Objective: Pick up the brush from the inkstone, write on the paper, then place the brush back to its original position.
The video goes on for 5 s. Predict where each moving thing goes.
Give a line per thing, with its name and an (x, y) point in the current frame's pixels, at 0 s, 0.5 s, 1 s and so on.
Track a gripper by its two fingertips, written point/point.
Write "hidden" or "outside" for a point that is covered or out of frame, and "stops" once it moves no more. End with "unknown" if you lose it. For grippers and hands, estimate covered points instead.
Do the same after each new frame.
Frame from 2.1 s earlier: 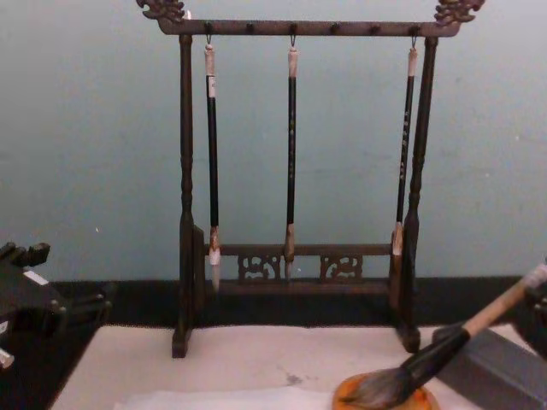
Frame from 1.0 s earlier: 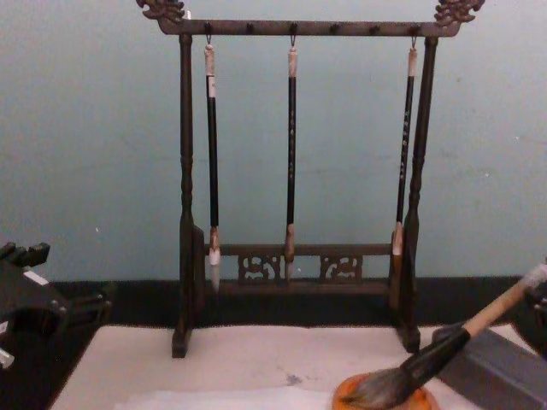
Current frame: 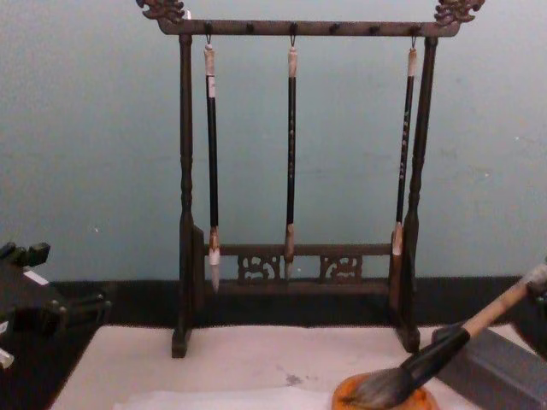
large calligraphy brush with wooden handle: (439, 348) (439, 348) (439, 348) (439, 348) (439, 348) (439, 348) (438, 346) (444, 331) (441, 255) (400, 237) (359, 315)
robot's right gripper: (532, 286)/outside outside outside (507, 245)/(534, 301) (504, 244)/(529, 297) (509, 256)/(523, 286) (517, 268)/(521, 277) (520, 249)/(525, 259) (510, 152)/(514, 161) (425, 74)/(432, 78) (342, 169)/(350, 166)

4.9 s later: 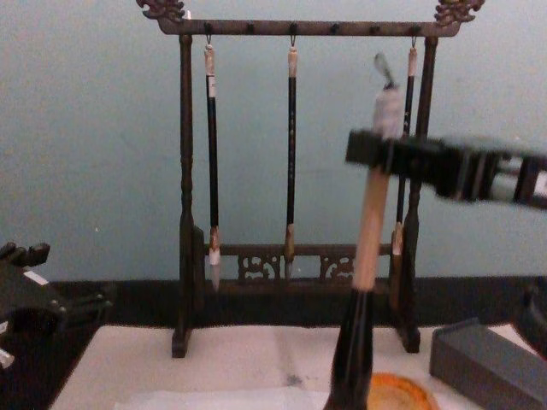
large calligraphy brush with wooden handle: (362, 299) (348, 380) (343, 348) (337, 315) (339, 323) (345, 357) (378, 343) (362, 311) (326, 343) (356, 356) (364, 342)
robot's right gripper: (354, 142)/(362, 140) (333, 230)/(341, 225) (369, 210)/(377, 207) (357, 163)/(365, 160) (307, 168)/(316, 166) (342, 205)/(351, 204) (377, 194)/(386, 193) (364, 159)/(373, 157) (324, 190)/(334, 188) (350, 210)/(359, 207) (366, 197)/(376, 194)

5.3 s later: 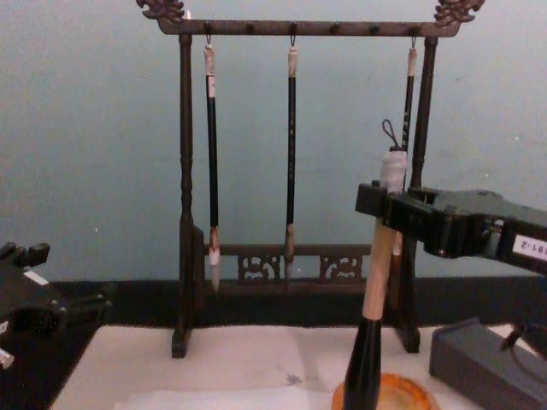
large calligraphy brush with wooden handle: (369, 334) (383, 274) (405, 248) (440, 272) (466, 315) (447, 324) (437, 330) (439, 338) (437, 343) stops
robot's right gripper: (366, 189)/(375, 186) (407, 110)/(416, 111) (419, 94)/(427, 96) (510, 142)/(515, 150) (535, 208)/(540, 217) (513, 227)/(518, 236) (503, 244)/(507, 254) (505, 262)/(509, 272) (506, 262)/(510, 272) (502, 256)/(511, 278) (496, 242)/(516, 290)

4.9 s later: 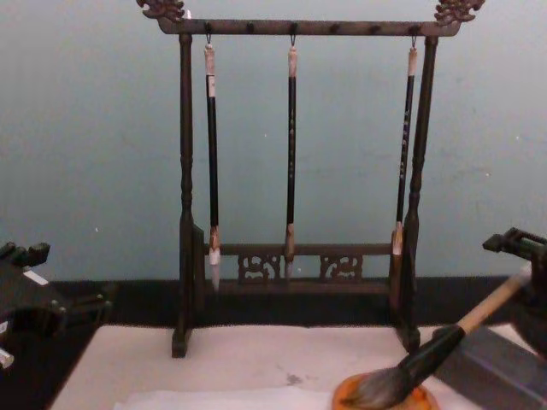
robot's right gripper: (496, 244)/(515, 288) (495, 238)/(518, 294) (511, 249)/(541, 305) outside outside (542, 190)/outside (493, 284)/outside (495, 280)/outside stops

